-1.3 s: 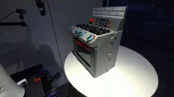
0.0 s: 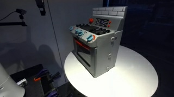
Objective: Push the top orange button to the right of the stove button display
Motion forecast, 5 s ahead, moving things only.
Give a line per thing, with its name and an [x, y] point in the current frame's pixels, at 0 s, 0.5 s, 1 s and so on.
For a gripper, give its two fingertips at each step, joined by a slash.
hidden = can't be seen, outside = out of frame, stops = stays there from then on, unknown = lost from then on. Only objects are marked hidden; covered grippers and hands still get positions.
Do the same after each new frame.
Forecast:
gripper: [43, 16]/[44, 14] [51, 14]/[52, 12] [65, 10]/[64, 10] [76, 11]/[74, 11] [86, 11]/[84, 11] [88, 11]/[86, 11] [89, 14]/[88, 14] [94, 18]/[94, 17] [102, 18]/[101, 17] [106, 22]/[105, 20] [107, 25]/[106, 23]

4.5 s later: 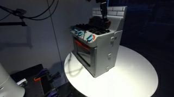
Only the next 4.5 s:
gripper: [106, 22]/[105, 20] [107, 25]/[106, 23] [109, 25]/[107, 23] [110, 24]/[108, 22] [110, 24]/[109, 22] [111, 24]/[109, 22] [111, 22]/[108, 20] [102, 21]/[100, 19] [90, 20]/[89, 18] [81, 18]/[80, 17]

